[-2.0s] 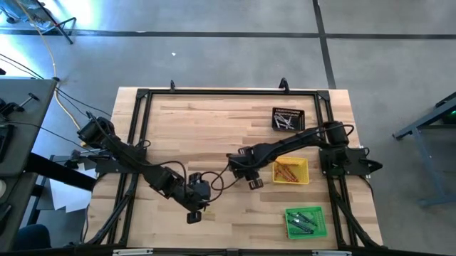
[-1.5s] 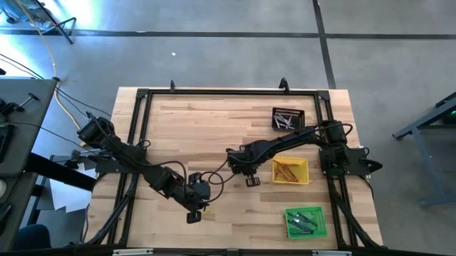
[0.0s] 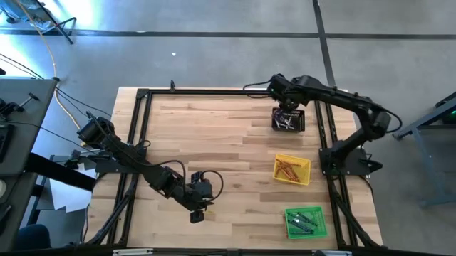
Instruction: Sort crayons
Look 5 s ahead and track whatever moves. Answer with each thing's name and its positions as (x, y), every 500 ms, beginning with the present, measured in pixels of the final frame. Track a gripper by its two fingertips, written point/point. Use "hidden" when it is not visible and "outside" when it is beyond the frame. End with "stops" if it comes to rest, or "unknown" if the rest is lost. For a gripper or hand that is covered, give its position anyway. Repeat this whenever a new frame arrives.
robot's left gripper: (213, 199)/(213, 203) (213, 199)/(213, 204) (213, 199)/(213, 204) (214, 196)/(215, 201) (224, 184)/(225, 188) (233, 169)/(234, 173) (233, 157)/(234, 161) (231, 154)/(232, 158) stops
robot's right gripper: (285, 106)/(285, 106) (287, 115)/(287, 115) (287, 118)/(289, 116) (290, 132)/(293, 128) (270, 170)/(273, 166) (271, 214)/(275, 210) (273, 227)/(278, 224) (277, 226)/(282, 223) (282, 224)/(288, 222) stops

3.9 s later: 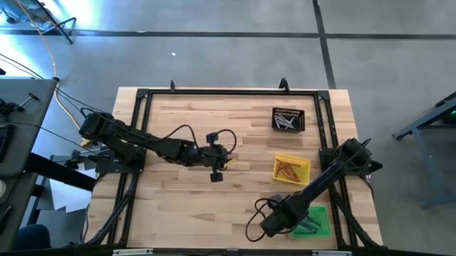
orange crayon: hidden hidden hidden (284, 233) (284, 233) (282, 225) hidden hidden hidden (289, 162) (289, 164)
robot's right gripper: (281, 226)/(286, 223) (284, 223)/(289, 221) (284, 226)/(289, 223) (279, 230)/(284, 227) (280, 230)/(281, 229) (279, 224)/(279, 224) (281, 194)/(281, 194) (281, 162)/(281, 162) (282, 160)/(282, 160) (288, 162)/(288, 162) (289, 161)/(289, 161)

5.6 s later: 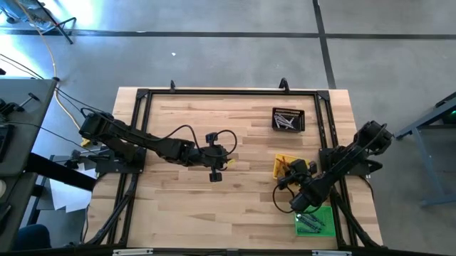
robot's left gripper: (230, 154)/(231, 158) (230, 154)/(231, 158) (234, 155)/(235, 160) (234, 169)/(235, 173) (233, 176)/(234, 181) (235, 170)/(236, 175) (235, 171)/(236, 176) (235, 171)/(236, 176) (234, 171)/(236, 176) (234, 171)/(235, 176) (236, 179)/(236, 184)
robot's right gripper: (284, 167)/(287, 165) (270, 174)/(274, 170) (258, 186)/(260, 180) (258, 191)/(258, 185) (269, 175)/(268, 169) (281, 164)/(280, 158) (283, 149)/(283, 143) (283, 139)/(284, 134) stops

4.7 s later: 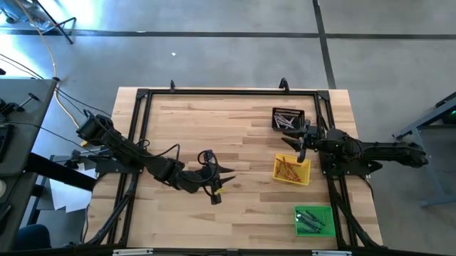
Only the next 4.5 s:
robot's left gripper: (234, 171)/(235, 176) (237, 179)/(237, 184) (218, 159)/(218, 163) (192, 148)/(193, 152) (184, 145)/(185, 149) (182, 144)/(182, 148) (178, 136)/(179, 140) stops

